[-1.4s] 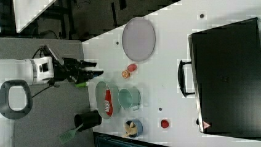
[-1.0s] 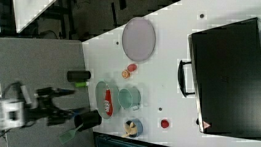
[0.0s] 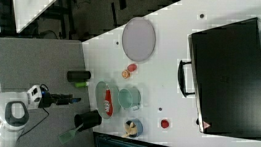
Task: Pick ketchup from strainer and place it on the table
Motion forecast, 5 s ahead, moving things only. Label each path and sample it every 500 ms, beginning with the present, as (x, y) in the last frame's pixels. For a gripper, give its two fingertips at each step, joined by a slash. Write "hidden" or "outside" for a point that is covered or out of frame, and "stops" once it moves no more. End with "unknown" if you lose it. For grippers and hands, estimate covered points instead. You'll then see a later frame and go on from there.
red ketchup bottle: (108, 102) (108, 102) (108, 102) (108, 102) (106, 103) (102, 105) (83, 108) (87, 97) (94, 85) (106, 77) (125, 79)
black robot gripper: (73, 96)/(81, 99) (79, 102)/(87, 102) (92, 102)/(98, 101) (107, 99)/(110, 99) (108, 101)/(110, 101) (105, 104)/(108, 104) (86, 109)/(89, 108) (91, 98)/(94, 97) (99, 85)/(101, 84) (111, 77)/(113, 77) (130, 78)/(132, 78)

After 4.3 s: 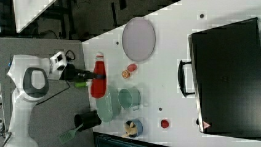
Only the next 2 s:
red ketchup bottle: (99, 77) (118, 79) (135, 80) (144, 82) (153, 84)
black robot gripper: (104, 77)/(106, 76) (123, 78)/(125, 77) (138, 78)/(140, 78) (139, 77)/(143, 76) (140, 75)/(146, 74)

